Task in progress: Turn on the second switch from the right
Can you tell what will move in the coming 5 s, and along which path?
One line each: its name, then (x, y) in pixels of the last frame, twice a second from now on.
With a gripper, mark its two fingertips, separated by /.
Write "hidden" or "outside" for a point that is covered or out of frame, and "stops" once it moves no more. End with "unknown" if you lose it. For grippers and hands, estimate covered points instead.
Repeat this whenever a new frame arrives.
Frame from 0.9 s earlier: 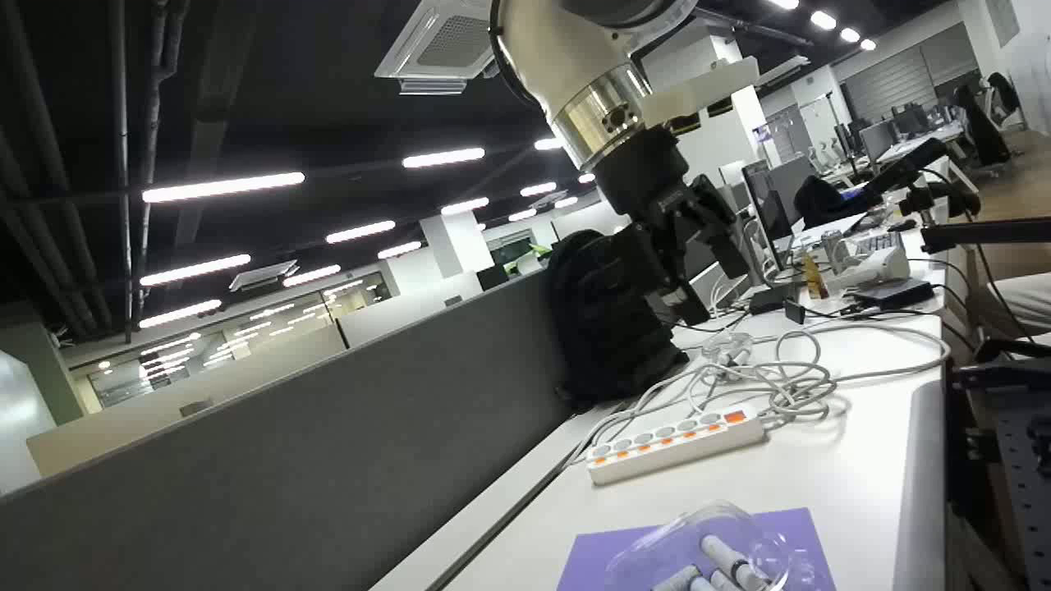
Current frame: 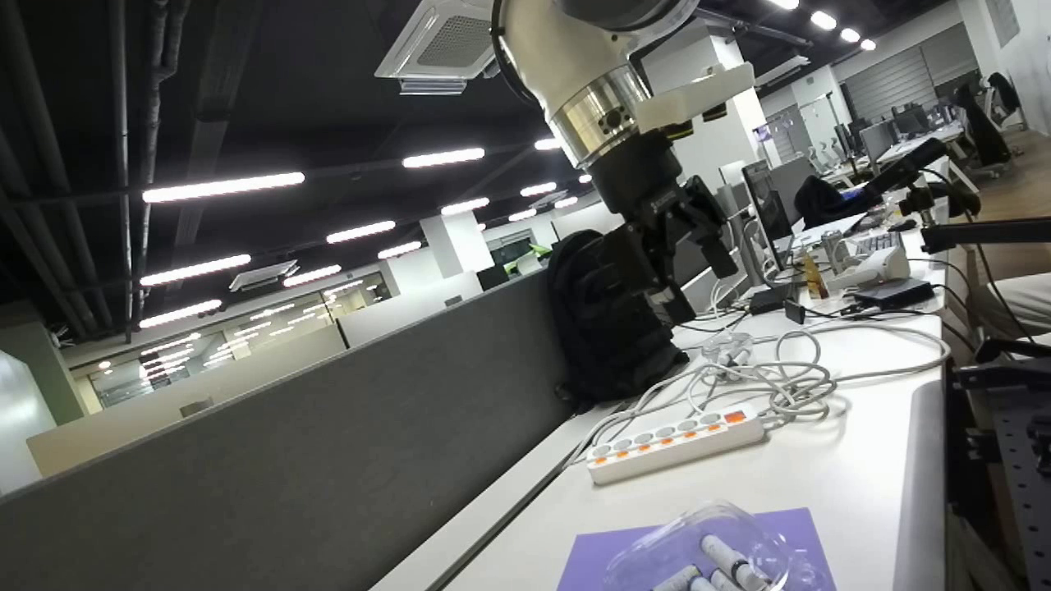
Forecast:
black robot gripper: (681, 320)/(728, 274) (656, 293)/(709, 258) (667, 287)/(710, 265) (680, 305)/(702, 295) (674, 317)/(690, 309) (671, 331)/(681, 325) (679, 352)/(687, 349) (686, 374)/(693, 373) (695, 398)/(701, 396) (703, 422)/(709, 420) (705, 424)/(711, 422)

